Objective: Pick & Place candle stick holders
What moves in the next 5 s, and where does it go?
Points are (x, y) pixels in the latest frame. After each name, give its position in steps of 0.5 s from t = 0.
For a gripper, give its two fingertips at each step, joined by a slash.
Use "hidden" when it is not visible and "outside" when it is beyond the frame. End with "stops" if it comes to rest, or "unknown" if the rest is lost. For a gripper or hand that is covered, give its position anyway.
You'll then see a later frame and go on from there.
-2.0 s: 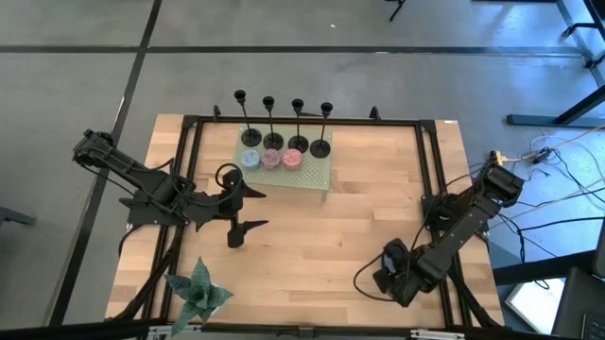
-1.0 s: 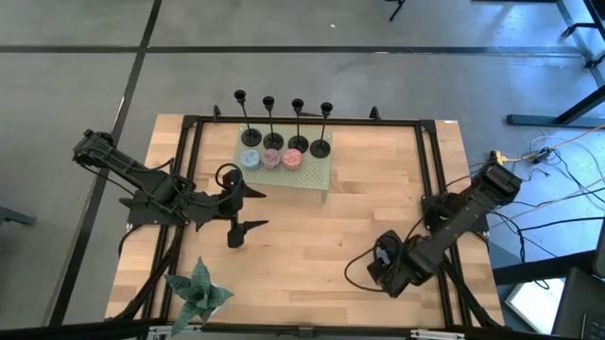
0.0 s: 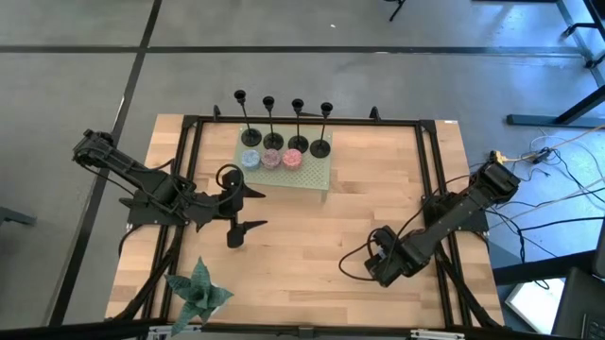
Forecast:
robot's right gripper: (381, 260)/(396, 250) (381, 260)/(396, 250) (382, 261)/(397, 251) (383, 260)/(398, 250) (387, 264)/(401, 254) (387, 263)/(406, 251) (383, 260)/(402, 248) (386, 266)/(405, 253) (385, 263)/(404, 252) (386, 262)/(401, 253) (371, 252)/(387, 242)

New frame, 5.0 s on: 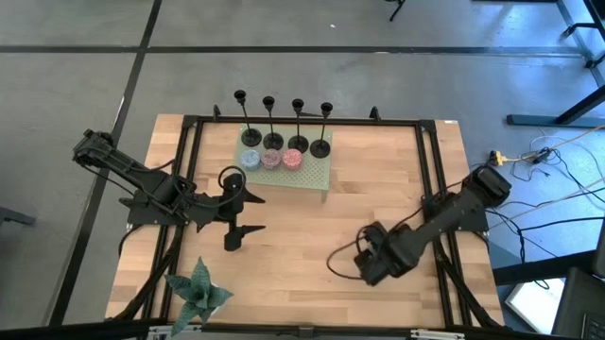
robot's right gripper: (371, 252)/(387, 242) (335, 209)/(351, 198) (313, 176)/(329, 167) (311, 171)/(327, 162) (312, 170)/(327, 159) stops

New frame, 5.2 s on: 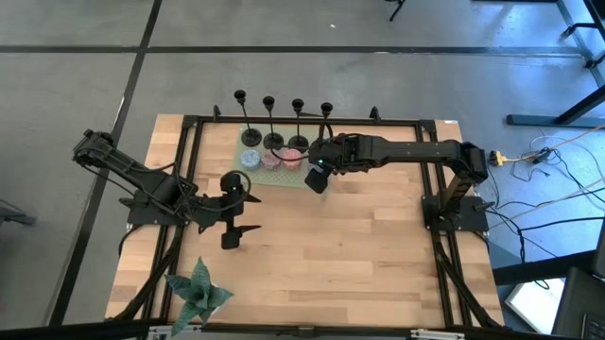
robot's left gripper: (260, 202)/(260, 226) (260, 202)/(260, 226) (260, 202)/(260, 226) (260, 202)/(260, 226) (260, 207)/(259, 231) (261, 207)/(259, 231) (261, 196)/(263, 220) (259, 199)/(261, 211) (260, 203)/(260, 203) (259, 193)/(259, 193) (229, 166)/(229, 166)
robot's right gripper: (312, 172)/(325, 155) (312, 172)/(325, 155) (313, 175)/(326, 158) (320, 203)/(330, 184) (322, 214)/(332, 194) (319, 210)/(331, 194) (319, 195)/(320, 195) (317, 180)/(317, 180) (317, 173)/(317, 173) (314, 182)/(314, 182) (345, 175)/(345, 174)

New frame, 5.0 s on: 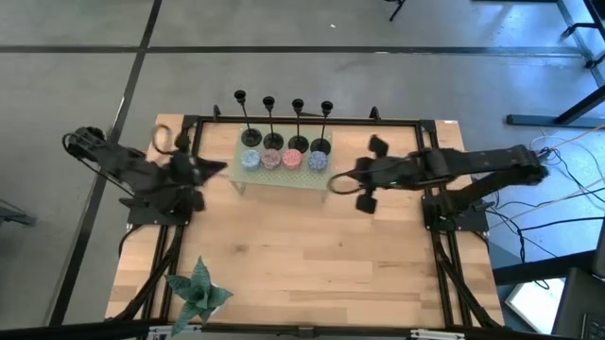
robot's left gripper: (229, 166)/(229, 166) (222, 166)/(222, 166) (222, 173)/(222, 173) (227, 184)/(227, 184) (232, 189)/(232, 189) (233, 210)/(233, 210) stops
robot's right gripper: (345, 175)/(345, 174) (360, 184)/(360, 184) (374, 184)/(374, 184) (378, 197)/(378, 197) stops

